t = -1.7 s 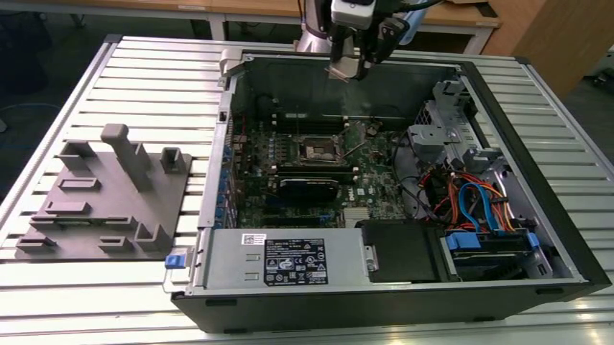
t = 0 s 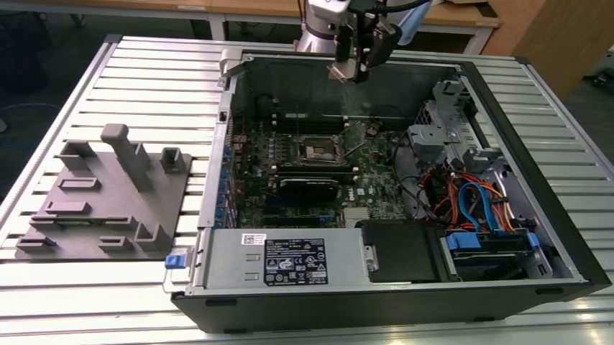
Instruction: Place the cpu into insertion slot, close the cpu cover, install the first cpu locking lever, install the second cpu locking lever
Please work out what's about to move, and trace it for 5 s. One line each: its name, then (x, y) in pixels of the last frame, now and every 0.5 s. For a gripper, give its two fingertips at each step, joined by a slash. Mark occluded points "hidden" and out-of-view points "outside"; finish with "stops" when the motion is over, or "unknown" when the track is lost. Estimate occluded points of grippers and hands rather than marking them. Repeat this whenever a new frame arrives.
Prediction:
gripper: (357, 89)/(341, 72) (356, 89)/(342, 72) (356, 89)/(342, 72) (356, 90)/(342, 73) (356, 92)/(343, 74) (355, 93)/(343, 75) (353, 94)/(342, 76) (352, 95)/(343, 77) (352, 97)/(344, 79) (350, 98)/(344, 80) (348, 101)/(343, 82)

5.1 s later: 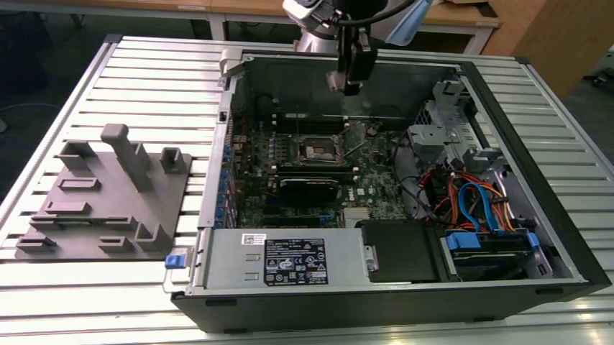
silver CPU chip: (338, 81) (337, 86) (336, 89) (335, 91) (334, 93) (333, 94) (333, 96) (332, 98) (331, 101) stops
gripper: (348, 102)/(342, 83) (346, 106)/(341, 88) (344, 110)/(339, 91) (344, 112)/(338, 94) (342, 115)/(337, 96) (341, 115)/(337, 97) (341, 116)/(337, 97) (341, 116)/(337, 98) (341, 119)/(337, 101) (336, 125)/(332, 106) (336, 125)/(332, 106)

